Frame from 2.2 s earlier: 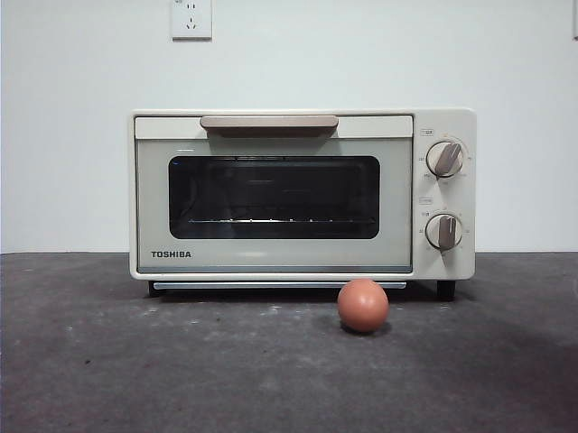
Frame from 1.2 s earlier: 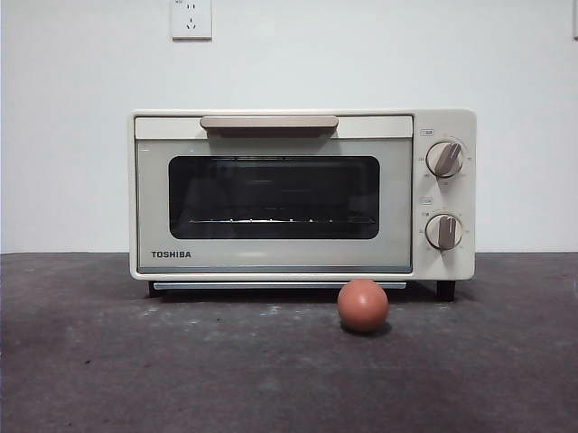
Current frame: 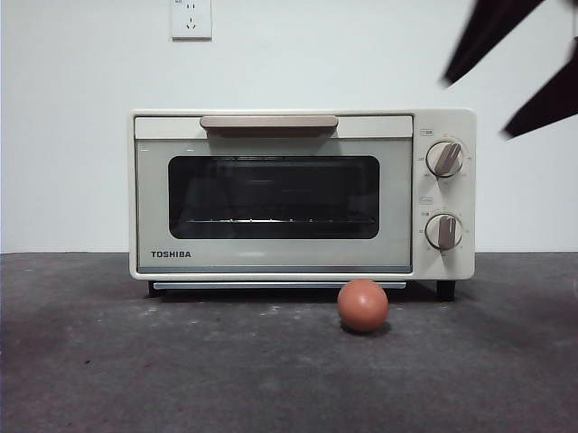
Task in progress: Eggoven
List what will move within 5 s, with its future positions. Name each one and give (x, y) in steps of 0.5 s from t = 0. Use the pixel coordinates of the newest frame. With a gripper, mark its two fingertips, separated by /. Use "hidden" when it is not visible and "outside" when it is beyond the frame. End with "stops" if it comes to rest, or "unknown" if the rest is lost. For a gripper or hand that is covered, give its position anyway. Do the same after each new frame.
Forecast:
brown egg: (363, 306) (363, 306) (365, 306) (365, 278) (401, 137) (465, 20) (493, 1) (497, 3) (495, 3) (440, 47) (353, 143)
toaster oven door: (274, 194) (274, 194) (274, 194) (274, 194) (274, 194) (274, 194) (274, 194) (273, 194) (268, 233) (263, 288) (263, 294)
left gripper: outside outside outside outside (173, 53)/(178, 47) (206, 82)/(210, 76) (237, 109)/(242, 103) (261, 124)/(267, 118) (301, 157)/(308, 151) (253, 119)/(261, 111) (117, 44)/(125, 36)
right gripper: (445, 83)/(504, 135) (340, 257)/(409, 272) (332, 298)/(391, 305) (333, 287)/(389, 288) (364, 141)/(426, 151) (427, 21)/(491, 35) (457, 0)/(520, 11) (461, 0)/(525, 9) (458, 0)/(523, 7) (405, 46)/(467, 55) (322, 144)/(376, 154)

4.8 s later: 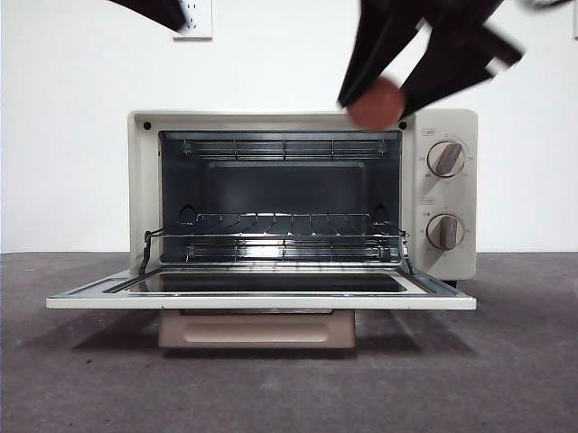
brown egg: (375, 104) (326, 191) (325, 211) (325, 212) (325, 212) (325, 212) (325, 212) (327, 210) (325, 194) (322, 202) (322, 203)
toaster oven door: (263, 294) (263, 294) (263, 294) (263, 294) (263, 294) (263, 294) (263, 294) (265, 291) (273, 205) (275, 195) (275, 194)
left gripper: (179, 31)/(186, 23) (42, 60)/(51, 52) (27, 70)/(38, 61) (27, 70)/(38, 61) (28, 86)/(39, 78) (32, 135)/(41, 128) (71, 282)/(77, 274) (104, 320)/(110, 311) (141, 242)/(145, 236) (159, 187)/(162, 181) (154, 121)/(156, 115)
right gripper: (341, 105)/(400, 117) (298, 193)/(346, 200) (298, 213)/(344, 219) (297, 213)/(344, 224) (303, 168)/(352, 187) (327, 32)/(379, 66) outside outside outside outside outside

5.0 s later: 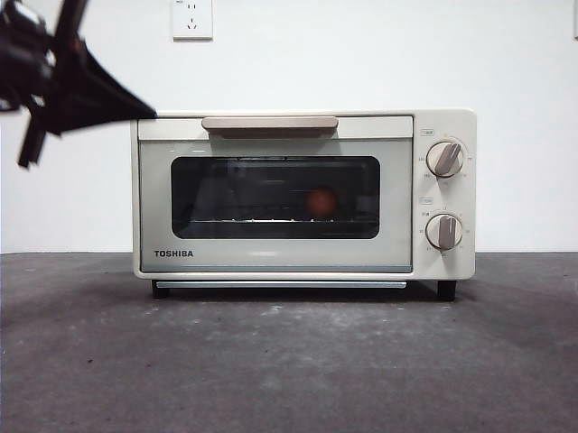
left gripper: (154, 118)/(156, 113) (84, 73)/(88, 65) outside outside outside outside outside outside outside outside outside
right gripper: outside outside (469, 32)/(480, 43) (453, 12)/(464, 24) (452, 1)/(461, 9) (452, 0)/(460, 6) (452, 0)/(460, 5) (452, 0)/(460, 5) (452, 0)/(460, 5) (452, 0)/(460, 5) outside

